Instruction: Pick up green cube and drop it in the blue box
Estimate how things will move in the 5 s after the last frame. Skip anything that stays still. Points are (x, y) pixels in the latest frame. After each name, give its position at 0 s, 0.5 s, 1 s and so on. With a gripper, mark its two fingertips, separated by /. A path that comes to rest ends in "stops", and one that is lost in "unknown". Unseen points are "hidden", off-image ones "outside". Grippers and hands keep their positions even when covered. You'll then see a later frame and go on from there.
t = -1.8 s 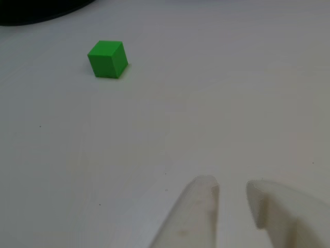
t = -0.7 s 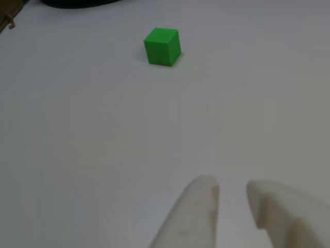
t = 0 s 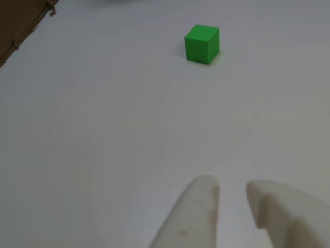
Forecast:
green cube: (202, 44) (202, 60) (202, 65) (202, 69) (204, 93) (206, 101) (207, 106) (206, 90) (205, 70) (213, 129) (221, 186)

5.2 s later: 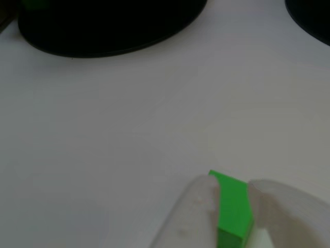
green cube: (225, 209) (228, 225) (174, 190) (159, 171) (159, 170) (160, 169) (260, 160) (258, 160) (266, 156) (274, 153) (276, 150)
white robot gripper: (209, 179)/(253, 183) (209, 179)/(253, 183) (209, 179)/(253, 183) (209, 179)/(253, 183) (209, 179)/(280, 179) (209, 178)/(329, 181) stops

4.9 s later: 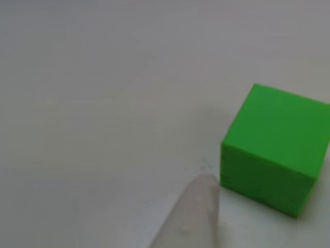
green cube: (277, 150) (275, 150) (276, 150) (277, 127) (282, 120) (281, 121) (281, 132) (281, 160) (281, 187) (282, 206) (284, 219)

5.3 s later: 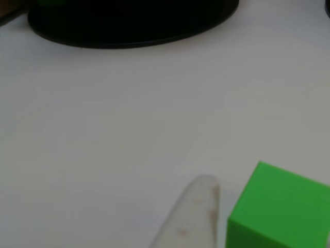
green cube: (285, 227) (288, 224) (293, 207) (297, 194) (300, 222) (305, 233) (306, 227) (307, 222) (306, 225) (303, 224) (290, 217)

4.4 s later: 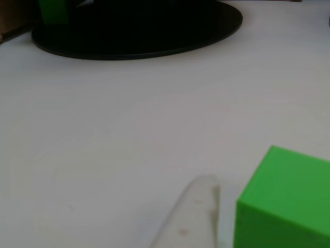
green cube: (305, 225) (293, 218) (280, 211) (268, 205) stops
white robot gripper: (209, 179)/(329, 183) (209, 179)/(326, 182) (209, 179)/(322, 180) (209, 179)/(318, 179) stops

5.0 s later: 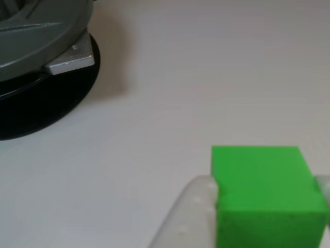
green cube: (268, 206) (268, 205) (268, 205) (268, 205) (268, 205) (268, 206) (268, 206) (268, 206) (232, 219) (184, 243) (209, 214)
white robot gripper: (209, 179)/(318, 179) (209, 179)/(318, 179) (209, 179)/(318, 179) (209, 179)/(318, 179) (209, 179)/(318, 179) (209, 179)/(318, 179) (209, 179)/(318, 179) (209, 179)/(318, 179) (209, 179)/(323, 180) (209, 179)/(329, 182) (209, 179)/(329, 182)

